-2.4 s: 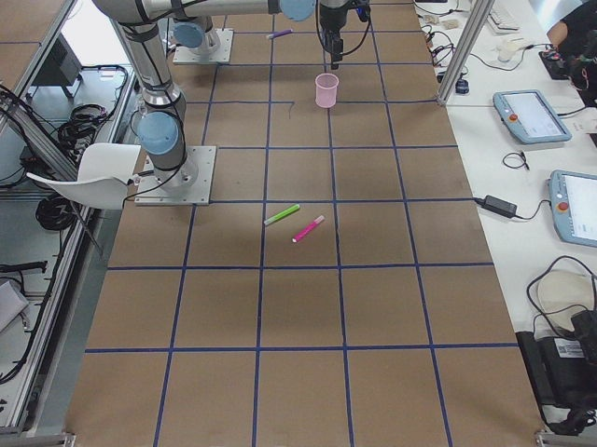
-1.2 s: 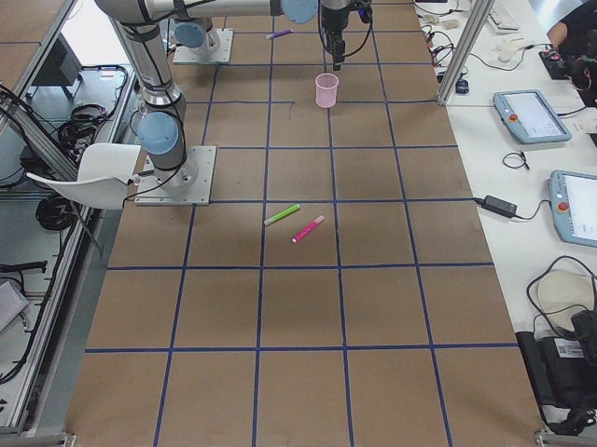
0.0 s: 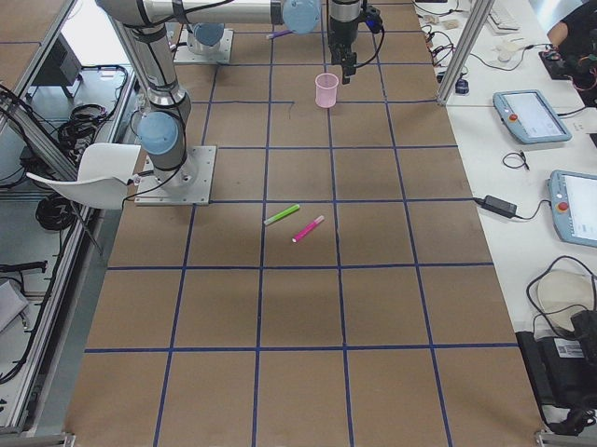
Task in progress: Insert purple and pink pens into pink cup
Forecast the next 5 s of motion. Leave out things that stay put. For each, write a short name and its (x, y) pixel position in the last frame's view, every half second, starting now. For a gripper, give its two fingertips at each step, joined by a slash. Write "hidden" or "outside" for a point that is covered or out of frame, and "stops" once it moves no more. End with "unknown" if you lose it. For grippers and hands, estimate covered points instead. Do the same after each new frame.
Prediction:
pink pen: (308, 229) (308, 229) (308, 229) (308, 229) (308, 229) (308, 229) (308, 229) (310, 227) (314, 221) (325, 200) (343, 160)
purple pen: (279, 34) (279, 34) (279, 34) (279, 34) (279, 34) (279, 34) (279, 34) (281, 32) (287, 28) (295, 22) (304, 16)
robot's left gripper: outside/(313, 6) (294, 8)/(303, 17) (284, 16)/(293, 26) (281, 21)/(290, 30) (282, 25)/(289, 33) (282, 27)/(289, 34) (284, 30)/(287, 34) (286, 31)/(287, 33) (294, 25)/(296, 26) (301, 18)/(303, 19) (312, 12)/(314, 14)
robot's right gripper: (334, 84)/(348, 102) (314, 149)/(337, 170) (299, 196)/(322, 216) (298, 221)/(318, 239) (295, 226)/(315, 242) (295, 230)/(312, 244) (297, 233)/(308, 242) (301, 236)/(304, 239) (302, 234)/(306, 237) (317, 207)/(321, 210) (340, 162)/(344, 165)

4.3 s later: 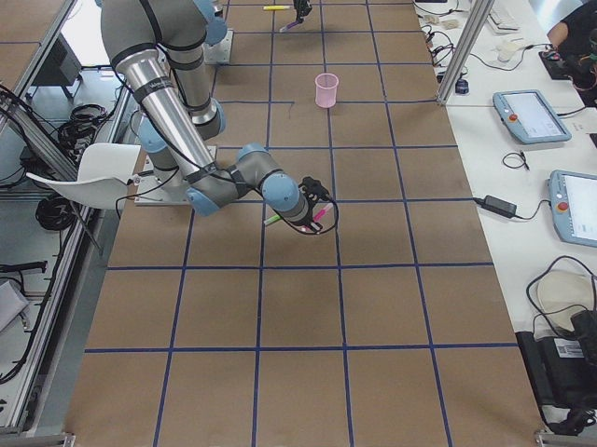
pink pen: (317, 217) (335, 178) (352, 139) (345, 118) (337, 96) (328, 78) (317, 64) (321, 75) (325, 89) stops
purple pen: (291, 25) (300, 18) (309, 12) hidden hidden hidden hidden hidden hidden (318, 24) hidden
robot's left gripper: (298, 21)/(300, 23) (306, 16)/(308, 17) (317, 9)/(318, 11) (316, 7)/(317, 9) (316, 8)/(317, 9) (317, 8)/(317, 9) (317, 8)/(317, 10) (317, 10)/(318, 11) (318, 10)/(318, 12) (322, 15)/(322, 17) (335, 28)/(336, 30)
robot's right gripper: (309, 222)/(313, 225) (330, 183)/(334, 186) (346, 142)/(350, 145) (341, 125)/(344, 128) (330, 93)/(333, 96) (315, 65)/(316, 68) (308, 60)/(310, 63) (310, 68)/(312, 71) (314, 66)/(321, 76) (332, 55)/(342, 71) (336, 65)/(345, 81)

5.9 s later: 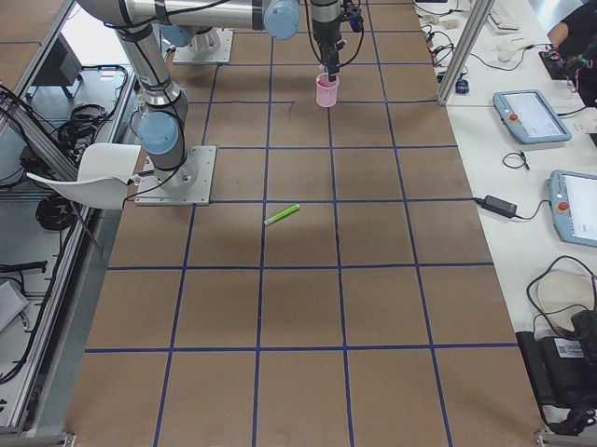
robot's left gripper: (340, 47)/(341, 49) (343, 53)/(344, 55) (340, 57)/(342, 59) (340, 59)/(341, 61) (338, 60)/(339, 62) (335, 60)/(337, 64) (335, 48)/(341, 58) (337, 18)/(342, 32) outside/(327, 1) outside outside

